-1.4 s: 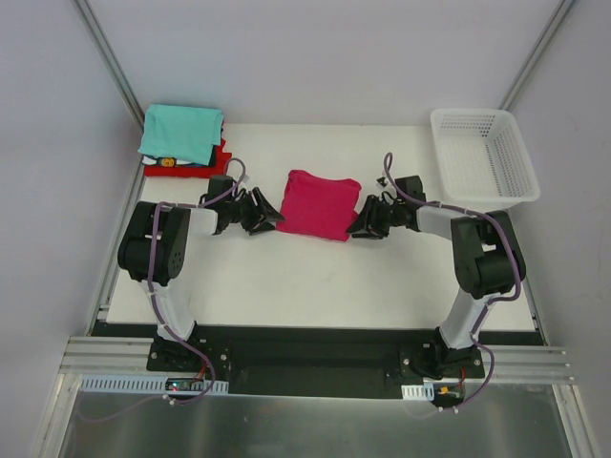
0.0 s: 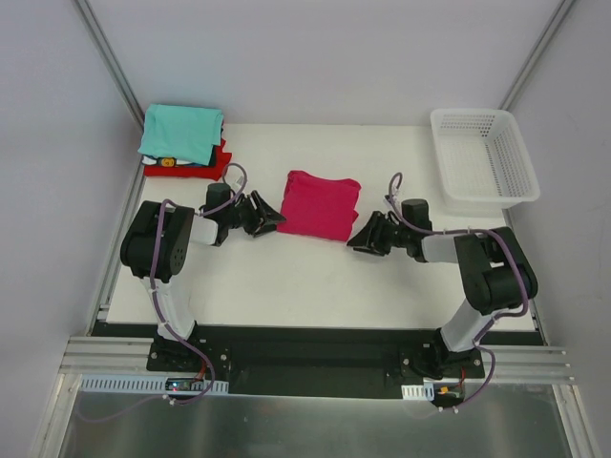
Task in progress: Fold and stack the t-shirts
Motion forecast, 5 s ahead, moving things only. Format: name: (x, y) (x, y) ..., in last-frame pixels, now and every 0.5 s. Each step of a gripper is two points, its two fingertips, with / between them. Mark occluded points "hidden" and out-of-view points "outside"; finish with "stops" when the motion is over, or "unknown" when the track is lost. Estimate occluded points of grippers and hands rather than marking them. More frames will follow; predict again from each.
robot's right gripper: (348, 243)/(354, 246) (365, 245)/(371, 249) (352, 247)/(354, 254) (348, 235)/(350, 240) (348, 230)/(350, 235) (341, 230)/(343, 234) (341, 235)/(343, 239) (342, 238)/(342, 238) (347, 238)/(347, 238) (352, 233)/(352, 233) (353, 233)/(353, 233)

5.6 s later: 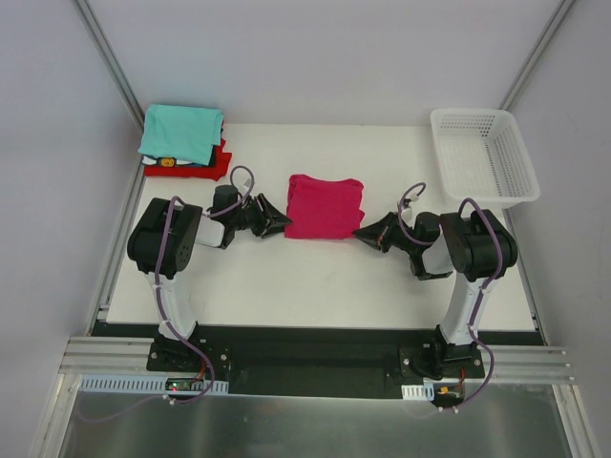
robot's left gripper: (287, 225)/(292, 219) (295, 227)/(296, 226) (291, 227)/(292, 226) (287, 227)/(287, 226) (283, 229)/(287, 224) (277, 233)/(290, 217) (271, 223)/(288, 206) (287, 220)/(295, 198) (292, 215)/(295, 194) (300, 213)/(305, 193) (315, 226)/(321, 206)
robot's right gripper: (353, 231)/(353, 231) (353, 230)/(353, 230) (354, 229)/(354, 229) (357, 235)/(357, 235) (354, 242)/(356, 244) (356, 237)/(358, 240) (351, 224)/(353, 227) (336, 224)/(338, 227) (335, 228)/(337, 231) (333, 230)/(335, 233) (332, 233)/(334, 235)

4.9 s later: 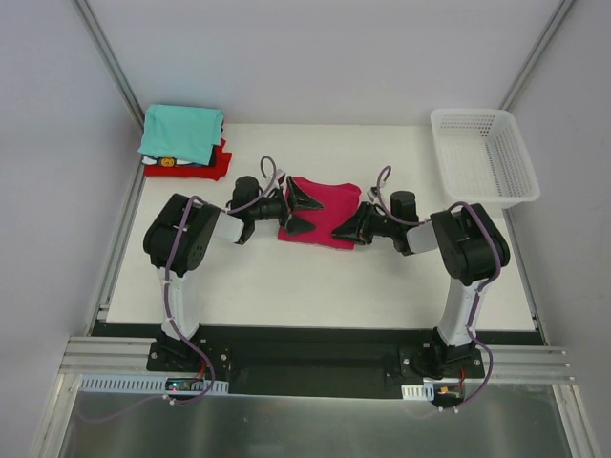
robot's left gripper: (316, 224)/(322, 204) (310, 236)/(319, 217) (300, 213)/(310, 194) (307, 188)/(317, 171) (305, 187)/(314, 170) (294, 185)/(303, 167) (255, 160)/(270, 144) (202, 139)/(230, 130) (174, 119)/(205, 113) (144, 131)/(173, 119) (154, 127)/(180, 113)
robot's right gripper: (332, 232)/(334, 234) (336, 236)/(338, 239) (340, 214)/(342, 217) (340, 200)/(343, 203) (349, 208)/(352, 210) (348, 216)/(352, 219) (345, 219)/(348, 222) (343, 229)/(346, 232) (333, 238)/(337, 240) (323, 244)/(326, 247) (314, 246)/(318, 248)

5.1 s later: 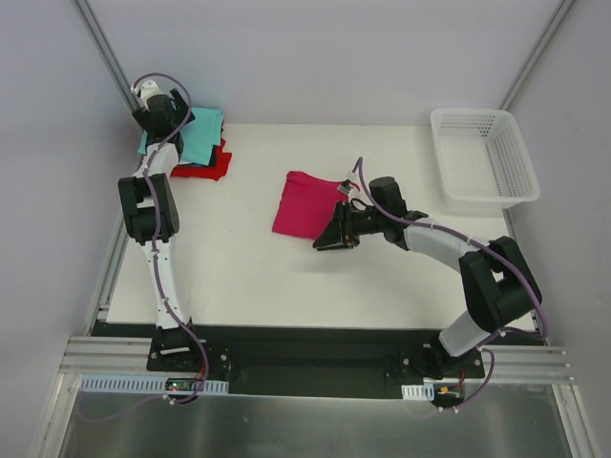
robot's left gripper: (156, 123)/(182, 109) (162, 122)/(187, 109) (167, 130)/(186, 111) (169, 136)/(183, 114) (169, 145)/(184, 122) (165, 139)/(184, 119) (144, 122)/(168, 105) (124, 132)/(148, 113) (117, 137)/(140, 118) (116, 137)/(125, 131) (117, 145)/(121, 143)
robot's right gripper: (313, 245)/(317, 247) (307, 243)/(311, 245) (306, 243)/(310, 246) (307, 239)/(311, 242) (309, 236)/(312, 238) (310, 239)/(314, 241) (309, 241)/(313, 244) (309, 242)/(312, 245) (304, 245)/(308, 248) stops

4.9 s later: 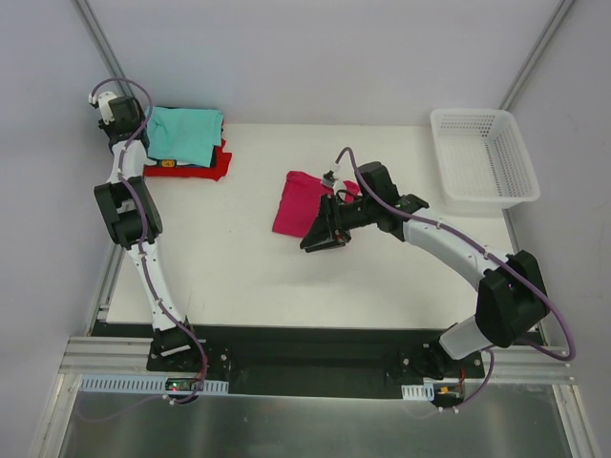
folded teal t-shirt: (183, 135) (183, 135) (183, 135) (183, 135) (185, 135) (188, 135) (192, 133) (193, 133) (193, 133) (194, 134) (199, 145)
folded black printed t-shirt: (182, 141) (182, 141) (182, 141) (182, 141) (185, 141) (187, 140) (191, 139) (192, 139) (192, 139) (193, 141) (197, 152)
folded red t-shirt: (186, 152) (186, 152) (186, 152) (186, 152) (189, 151) (191, 151) (195, 150) (197, 151) (197, 151) (197, 152) (200, 161)
robot's left gripper: (116, 143)/(120, 141) (125, 152)/(128, 151) (136, 162)/(137, 161) (142, 162)/(142, 162) (131, 170)/(146, 164) (128, 172)/(153, 162) (138, 171)/(162, 158) (135, 148)/(160, 133) (144, 110)/(163, 92) (179, 131)/(188, 110) (182, 156)/(196, 133)
robot's right gripper: (301, 246)/(306, 249) (302, 245)/(307, 248) (302, 243)/(307, 245) (302, 242)/(307, 245) (285, 220)/(297, 222) (274, 204)/(289, 214) (276, 208)/(286, 217) (277, 204)/(286, 212) (282, 215)/(291, 222) (277, 223)/(286, 228) (276, 221)/(284, 226)

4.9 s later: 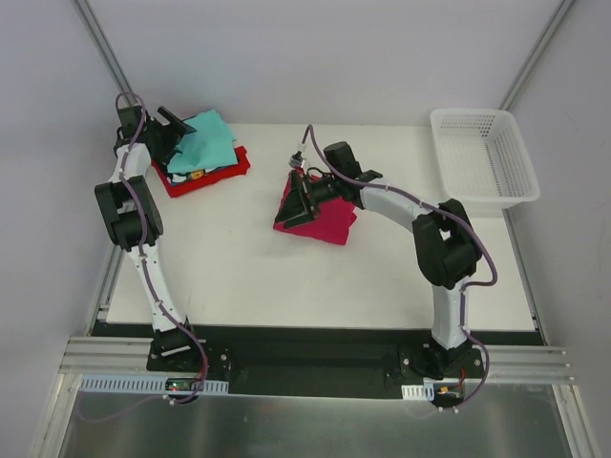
folded teal t-shirt: (200, 143) (199, 160) (213, 190) (208, 200) (209, 200) (208, 199) (208, 199) (205, 199) (200, 198) stops
folded black printed t-shirt: (197, 150) (197, 168) (209, 193) (205, 204) stops
folded red t-shirt: (200, 159) (200, 175) (212, 197) (206, 209) stops
robot's left gripper: (182, 152)/(195, 130) (186, 177)/(209, 159) (206, 206)/(235, 197) (193, 195)/(225, 185) (177, 176)/(210, 167) (167, 191)/(194, 183) (184, 204)/(188, 202) (171, 194)/(173, 194) (145, 203)/(178, 192) (153, 182)/(186, 170) (197, 170)/(223, 157)
robot's right gripper: (276, 221)/(284, 226) (279, 222)/(286, 225) (287, 226)/(292, 227) (292, 237)/(296, 236) (293, 239)/(297, 237) (293, 240)/(298, 239) (294, 243)/(299, 241) (293, 246)/(298, 244) (291, 249)/(296, 247) stops

